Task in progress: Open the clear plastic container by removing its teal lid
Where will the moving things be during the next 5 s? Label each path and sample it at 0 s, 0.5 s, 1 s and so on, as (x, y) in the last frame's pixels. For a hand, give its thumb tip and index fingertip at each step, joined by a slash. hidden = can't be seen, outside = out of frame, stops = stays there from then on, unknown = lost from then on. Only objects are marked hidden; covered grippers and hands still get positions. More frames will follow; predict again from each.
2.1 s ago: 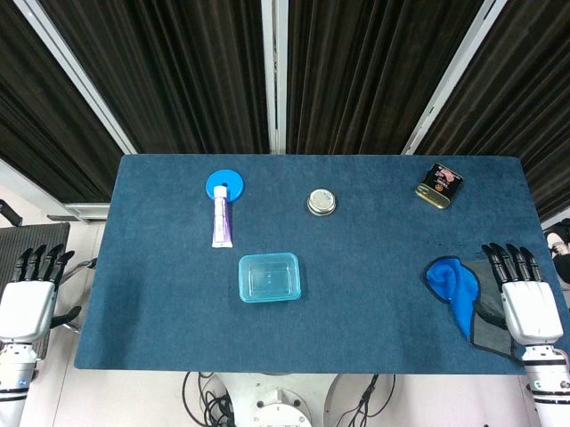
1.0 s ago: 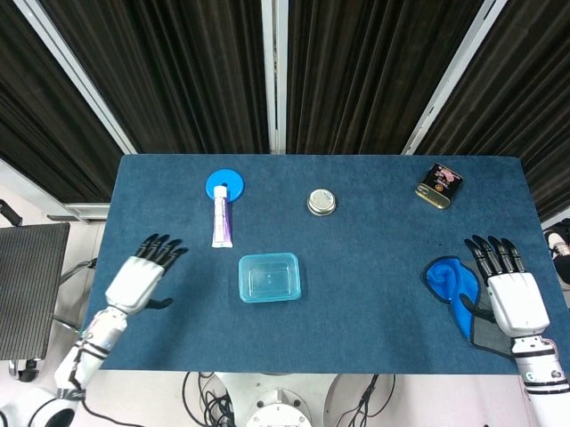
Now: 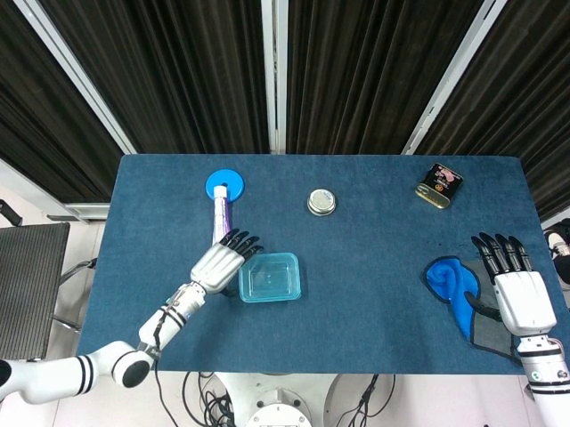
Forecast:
teal plastic lid: (270, 277) (277, 275) (293, 269) stops
clear plastic container: (270, 278) (277, 276) (293, 270) stops
left robot hand: (234, 294)/(263, 247) (246, 284)/(273, 239) (260, 274)/(287, 228) (265, 274)/(291, 226) (276, 300)/(308, 252) (280, 292)/(310, 242) (283, 290)/(311, 241) (284, 291)/(307, 243) stops
right robot hand: (466, 293)/(472, 238) (469, 294)/(476, 239) (471, 295)/(479, 240) (466, 294)/(474, 240) (463, 296)/(470, 243) (463, 296)/(468, 244) (429, 296)/(428, 246) (368, 297)/(360, 248) (331, 297)/(322, 247) (321, 294)/(312, 245) (318, 296)/(307, 246)

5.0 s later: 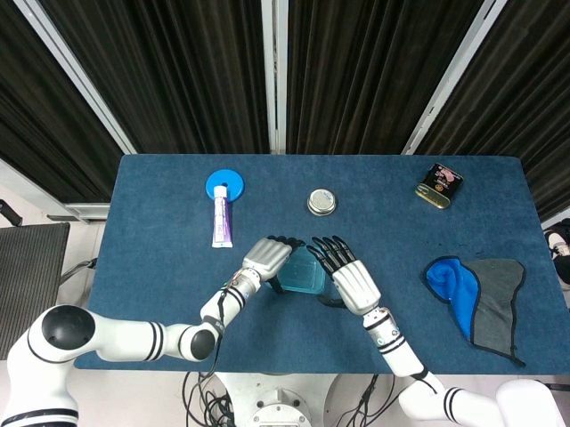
teal plastic lid: (296, 269) (296, 267) (296, 265) (296, 264) (296, 264) (296, 261) (299, 257) (304, 254) (329, 253) (367, 246) (377, 277)
clear plastic container: (296, 270) (296, 268) (296, 267) (296, 266) (296, 266) (295, 265) (297, 270) (298, 272) (302, 281) stops
left robot hand: (281, 293)/(305, 243) (281, 291)/(305, 242) (281, 290)/(305, 241) (281, 289)/(305, 240) (281, 289)/(304, 240) (280, 289)/(303, 239) (281, 292)/(307, 241) (276, 289)/(303, 235) (260, 277)/(282, 222) (226, 258)/(235, 199) (163, 262)/(165, 200)
right robot hand: (318, 296)/(307, 246) (316, 295)/(306, 244) (317, 291)/(308, 240) (316, 290)/(310, 240) (316, 287)/(309, 251) (318, 280)/(312, 255) (321, 271)/(315, 259) (329, 270)/(324, 259) (354, 262)/(350, 252) (385, 251)/(380, 242) (385, 295)/(370, 235)

